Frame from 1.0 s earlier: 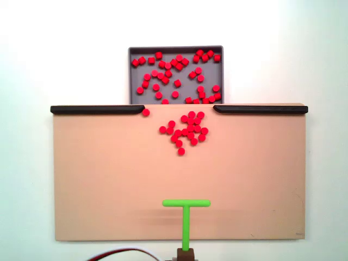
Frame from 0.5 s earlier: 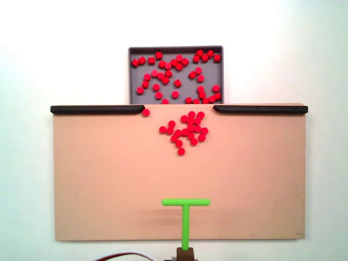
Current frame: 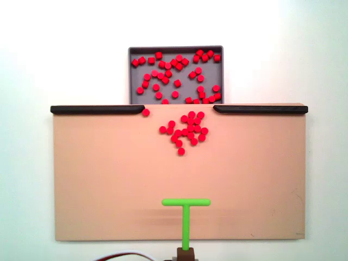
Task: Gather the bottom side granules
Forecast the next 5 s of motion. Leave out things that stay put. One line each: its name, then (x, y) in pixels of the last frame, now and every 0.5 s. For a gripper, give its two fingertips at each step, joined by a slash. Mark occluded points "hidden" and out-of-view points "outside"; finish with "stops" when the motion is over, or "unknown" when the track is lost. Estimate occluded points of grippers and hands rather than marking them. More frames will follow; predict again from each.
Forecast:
green T-shaped pusher with brown handle: (186, 229) (184, 229) (185, 227) (185, 226) (186, 222) (184, 208) (182, 195) (181, 182) (179, 169) (178, 163) (175, 186)
black robot gripper: (176, 257)/(196, 258) (173, 257)/(194, 258) (174, 255)/(194, 256) (175, 253)/(195, 254) (176, 248)/(195, 249) (174, 231)/(192, 232) (173, 216)/(189, 217) (172, 202)/(188, 204) (170, 189)/(187, 190) (170, 184)/(186, 184) (166, 208)/(183, 209)

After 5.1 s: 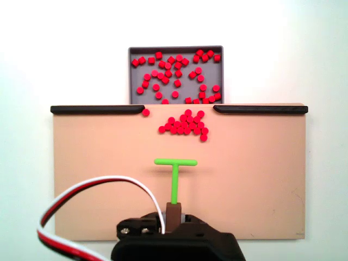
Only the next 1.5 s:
green T-shaped pusher with brown handle: (175, 192) (174, 210) (175, 219) (177, 219)
black robot gripper: (165, 213)/(183, 214) (163, 232)/(183, 233) (165, 241)/(184, 242) (167, 241)/(186, 242)

